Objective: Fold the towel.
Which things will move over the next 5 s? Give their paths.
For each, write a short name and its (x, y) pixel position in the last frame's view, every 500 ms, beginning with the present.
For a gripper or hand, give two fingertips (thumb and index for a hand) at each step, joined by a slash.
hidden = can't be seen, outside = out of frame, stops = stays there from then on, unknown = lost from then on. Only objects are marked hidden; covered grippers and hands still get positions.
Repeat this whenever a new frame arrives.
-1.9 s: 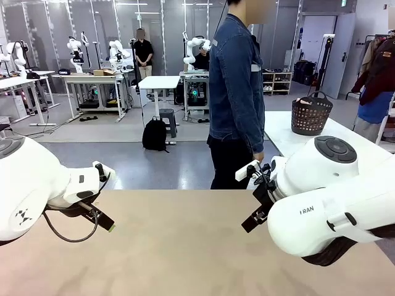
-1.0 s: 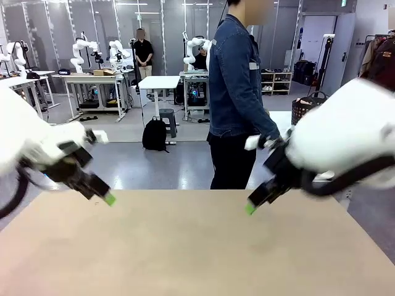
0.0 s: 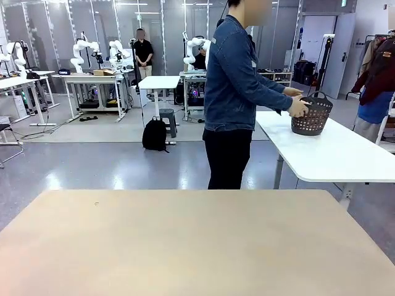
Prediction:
black perforated basket: (311, 115) (304, 112) (280, 121) (241, 132) (239, 152) (261, 176) (283, 200) (288, 205) stops
pink towel: (308, 114) (303, 115) (278, 125) (241, 134) (238, 151) (259, 173) (279, 195) (284, 200) (286, 201) (232, 86) (136, 185)
hand on the left: (305, 99)/(311, 104) (299, 106)/(302, 115) (267, 119)/(272, 127) (216, 120)/(218, 133) (209, 128)/(209, 142) (231, 140)/(229, 154) (254, 151)/(248, 167) (274, 168)/(277, 180) (295, 187)/(307, 194) (151, 18)/(143, 7) (153, 84)/(143, 86)
hand on the right: (303, 91)/(302, 96) (292, 98)/(294, 104) (263, 109)/(265, 115) (243, 109)/(241, 115) (246, 120)/(247, 126) (266, 140)/(272, 144) (286, 160)/(297, 163) (284, 157)/(292, 162) (276, 150)/(281, 157) outside (259, 163)/(262, 177)

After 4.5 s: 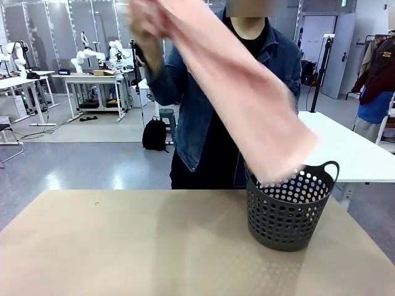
pink towel: (232, 86) (136, 185) (140, 207) (143, 217) (130, 215) (164, 200) (180, 201) (184, 189) (185, 151) (187, 169) (182, 180)
hand on the left: (151, 18)/(143, 7) (153, 84)/(143, 86) (153, 133)/(147, 140) (152, 149)/(152, 162) (113, 147)/(102, 157) (124, 126)/(125, 137) (171, 125)/(173, 133) (152, 122)/(157, 132) (133, 72)/(137, 81) (127, 106)/(131, 116) (112, 129)/(116, 141)
hand on the right: outside (259, 163)/(262, 177) (226, 164)/(228, 175) (186, 212)/(188, 224) (165, 246)/(169, 252) (208, 197)/(215, 200) (192, 136)/(197, 142) (205, 133)/(205, 140) (241, 91)/(242, 101) (235, 116)/(236, 125) (231, 131)/(233, 142)

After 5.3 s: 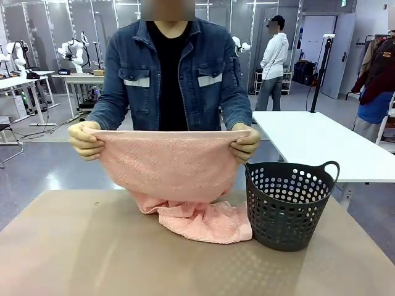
pink towel: (176, 179) (175, 178) (178, 176) (182, 173) (183, 173) (184, 172) (184, 170) (185, 169) stops
hand on the left: (99, 128)/(102, 143) (93, 127)/(99, 142) (96, 123)/(100, 138) (103, 116)/(106, 132) (104, 115)/(107, 131) (106, 114)/(108, 129) (106, 113)/(108, 127) (106, 111)/(107, 125) (105, 110)/(107, 123) stops
hand on the right: (235, 128)/(237, 141) (237, 128)/(239, 141) (244, 126)/(245, 138) (254, 121)/(253, 134) (257, 120)/(255, 132) (260, 120)/(257, 131) (262, 118)/(259, 130) (263, 116)/(260, 128) (264, 115)/(260, 125) stops
robot's left gripper: outside outside outside outside outside outside (56, 106)/(67, 77) (86, 105)/(96, 77) (104, 113)/(114, 87) (111, 121)/(120, 95) (114, 134)/(122, 109)
robot's right gripper: outside outside outside (380, 89)/(393, 113) (358, 92)/(373, 120) (356, 90)/(374, 118) (279, 96)/(293, 122) (255, 85)/(267, 109) (246, 100)/(255, 121) (239, 113)/(244, 134) (240, 122)/(243, 143)

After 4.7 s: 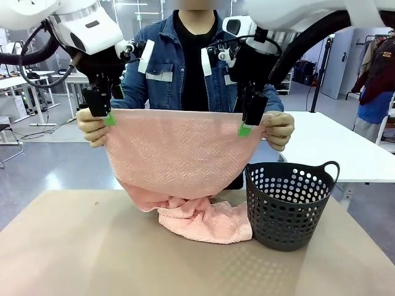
hand on the left: (104, 110)/(107, 122) (104, 109)/(106, 121) (105, 109)/(107, 121) (106, 110)/(108, 123) (96, 120)/(100, 133) (78, 134)/(84, 150) (125, 177)/(126, 189) (154, 186)/(155, 197) (172, 165)/(176, 176) (176, 151)/(180, 160) (180, 137)/(185, 145)
hand on the right: (265, 114)/(261, 123) (265, 113)/(262, 123) (265, 110)/(263, 119) (265, 111)/(264, 119) (265, 111)/(266, 121) (263, 109)/(269, 124) outside outside outside outside outside
robot's left gripper: (112, 126)/(121, 100) (115, 138)/(124, 114) (119, 142)/(125, 124) (121, 139)/(124, 127) (122, 134)/(123, 132) stops
robot's right gripper: (238, 117)/(242, 138) (242, 125)/(245, 146) (242, 132)/(244, 149) (242, 133)/(243, 144) (242, 138)/(242, 139) stops

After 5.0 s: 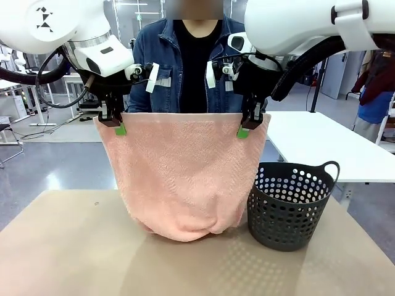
pink towel: (183, 171) (182, 175) (182, 174) (183, 171) (184, 162) (184, 167) (186, 146) (185, 158) (183, 158) (183, 163) (182, 167)
hand on the left: (180, 137)/(185, 145) (187, 116)/(192, 123) (187, 123)/(192, 131) (169, 127)/(174, 135) (147, 108)/(148, 118) (134, 100)/(134, 110) (135, 89)/(138, 97) (141, 92)/(145, 99) (128, 89)/(124, 100) (117, 101)/(116, 111) (106, 112)/(108, 122)
hand on the right: outside outside outside outside (248, 94)/(248, 105) (239, 96)/(234, 107) (235, 89)/(231, 97) (246, 99)/(240, 108) (257, 100)/(257, 111) (259, 105)/(260, 114) (261, 110)/(262, 118)

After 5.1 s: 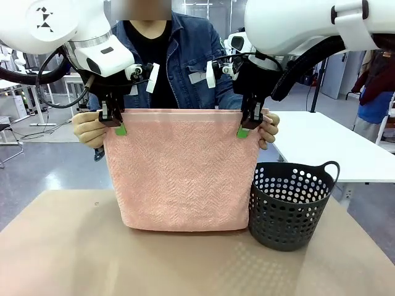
pink towel: (182, 168) (182, 168) (184, 169) (185, 169) (185, 168) (185, 158) (185, 166) stops
hand on the left: (104, 114)/(107, 124) (104, 112)/(107, 122) (108, 110)/(109, 121) (111, 109)/(112, 120) (111, 105)/(114, 114) (98, 83)/(104, 96) (100, 87)/(104, 100) (100, 88)/(105, 101) (101, 89)/(104, 102) (104, 101)/(109, 113) (115, 141)/(127, 154)
hand on the right: (262, 111)/(262, 118) (262, 111)/(262, 119) (263, 112)/(263, 119) (263, 112)/(261, 119) (260, 109)/(256, 116) (270, 93)/(267, 103) (269, 92)/(265, 102) (270, 94)/(264, 103) (267, 92)/(262, 103) (262, 102)/(257, 111) (246, 136)/(237, 147)
robot's left gripper: (122, 134)/(123, 132) (122, 134)/(123, 132) (119, 135)/(123, 122) (114, 120)/(119, 95) (113, 113)/(118, 82) (120, 117)/(125, 87) (125, 113)/(130, 88) (126, 122)/(131, 103) (127, 118)/(130, 107) (127, 114)/(128, 112) (128, 116)/(129, 114)
robot's right gripper: (241, 138)/(241, 139) (241, 138)/(241, 139) (242, 132)/(242, 139) (246, 108)/(247, 125) (252, 89)/(254, 117) (248, 96)/(250, 123) (242, 98)/(245, 120) (242, 112)/(245, 127) (242, 116)/(243, 123) (242, 119)/(242, 120) (241, 119)/(241, 121)

